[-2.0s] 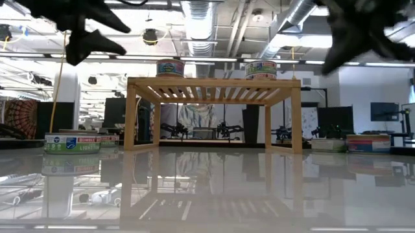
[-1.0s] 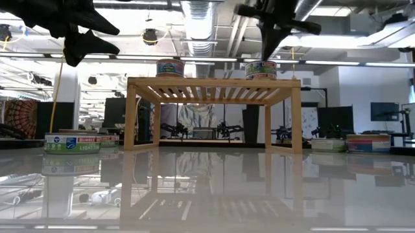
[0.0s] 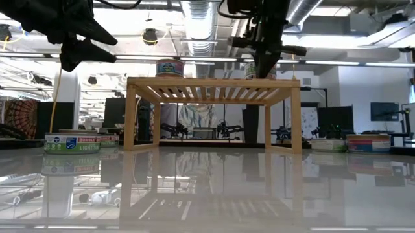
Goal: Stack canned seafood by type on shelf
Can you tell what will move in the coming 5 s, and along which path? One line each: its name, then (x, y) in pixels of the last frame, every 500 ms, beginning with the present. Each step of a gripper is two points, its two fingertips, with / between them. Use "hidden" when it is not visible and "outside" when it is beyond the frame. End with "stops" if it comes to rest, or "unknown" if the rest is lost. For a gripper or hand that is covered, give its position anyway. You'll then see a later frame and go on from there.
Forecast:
robot's right gripper: (258, 83)/(259, 83) (256, 80)/(256, 80) (258, 82)/(259, 82) (270, 79)/(270, 79) (284, 70)/(284, 70) (280, 74)/(280, 74) (273, 79)/(273, 79) (267, 79)/(267, 79) (268, 76)/(268, 76) (300, 47)/(301, 47) (331, 55)/(332, 56)

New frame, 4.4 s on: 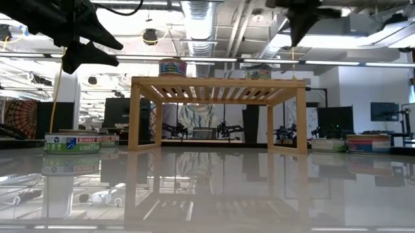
green tuna can: hidden hidden hidden hidden hidden hidden hidden hidden (31, 148) (70, 147) (80, 147)
robot's left gripper: (119, 62)/(122, 48) (119, 59)/(121, 45) (119, 58)/(124, 48) (86, 70)/(95, 62) (66, 82)/(80, 77) (31, 111)/(48, 105) outside outside outside (145, 78)/(151, 55) (40, 103)/(41, 95)
robot's right gripper: (293, 47)/(294, 47) (324, 57)/(325, 58) (323, 69)/(324, 71) (301, 95)/(302, 97) (283, 91)/(284, 93) (274, 67)/(274, 69) (274, 69)/(275, 71) (274, 69)/(275, 71) (274, 69)/(275, 71) (276, 68)/(277, 70) (279, 72)/(280, 74)

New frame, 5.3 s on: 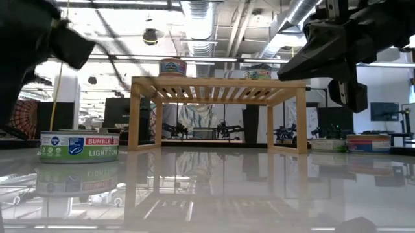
green tuna can: (80, 147) (106, 148) (133, 149) (157, 150) (180, 151) (187, 151) stops
robot's left gripper: outside (110, 131)/(118, 125) (132, 108)/(143, 95) (84, 128)/(103, 117) (162, 118)/(176, 100) (143, 112)/(159, 92) (131, 118)/(146, 101) (125, 121)/(139, 106) (129, 117)/(143, 100) (130, 118)/(145, 101) (132, 117)/(148, 101)
robot's right gripper: (279, 77)/(279, 79) (273, 85)/(274, 87) (272, 86)/(273, 88) (272, 86)/(273, 88) (276, 83)/(277, 85) (279, 74)/(280, 76) (265, 61)/(265, 62) (278, 107)/(280, 108) (251, 104)/(263, 112) (216, 105)/(242, 125) (214, 129)/(239, 145)

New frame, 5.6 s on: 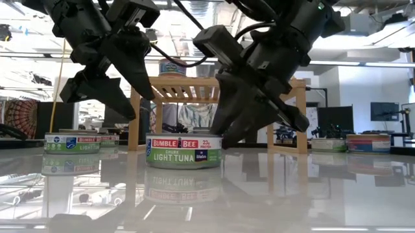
green tuna can: (184, 151) (184, 151) (186, 151) (188, 151) (189, 151) (192, 147) (194, 142) stops
robot's left gripper: (135, 116)/(151, 100) (131, 116)/(148, 98) (129, 110)/(150, 89) (125, 136)/(149, 114) (132, 143)/(154, 117) (134, 141)/(156, 115) (137, 138)/(159, 110) (140, 135)/(161, 108) (148, 127)/(168, 100) (143, 135)/(163, 108) (143, 135)/(164, 108)
robot's right gripper: (216, 141)/(227, 149) (221, 144)/(226, 148) (225, 147)/(231, 151) (225, 148)/(231, 151) (231, 151)/(237, 154) (230, 151)/(233, 152) stops

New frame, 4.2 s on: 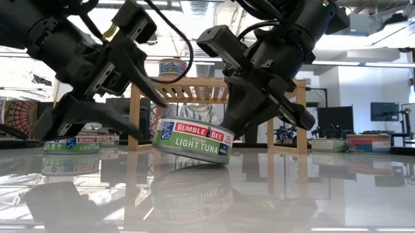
green tuna can: (193, 140) (194, 140) (194, 139) (195, 138) (195, 136) (196, 135) (201, 135) (211, 135) (237, 100) (261, 68) (278, 31)
robot's left gripper: (142, 135)/(163, 109) (143, 134)/(163, 108) (141, 137)/(166, 104) (133, 139)/(163, 100) (156, 146)/(187, 107) (164, 149)/(195, 109) (173, 141)/(192, 118) (184, 139)/(200, 119) (220, 102)/(230, 80) (235, 83)/(243, 61) (270, 31)/(278, 14)
robot's right gripper: (231, 150)/(233, 151) (231, 150)/(233, 151) (231, 150)/(233, 151) (232, 150)/(233, 151) (231, 149)/(232, 150) (232, 150)/(234, 150) (232, 149)/(234, 150) (257, 108)/(261, 111) (337, 80)/(344, 84) outside outside/(414, 97)

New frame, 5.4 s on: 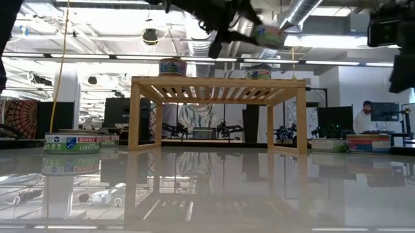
green tuna can: (270, 37) (277, 61) (276, 65) (271, 66) (266, 68) (262, 68) stops
robot's left gripper: (258, 43)/(264, 31) (266, 65)/(272, 54) (265, 65)/(272, 52) (259, 68)/(267, 56) (255, 68)/(264, 58) (252, 69)/(260, 59) (254, 68)/(263, 57) (253, 70)/(262, 59) (251, 71)/(263, 58) (248, 72)/(265, 57) (247, 76)/(264, 64)
robot's right gripper: (394, 82)/(393, 92) (377, 82)/(378, 91) (376, 82)/(377, 91) (376, 82)/(377, 91) (376, 82)/(377, 91) (376, 82)/(377, 91) (376, 82)/(377, 91) (374, 78)/(375, 88) stops

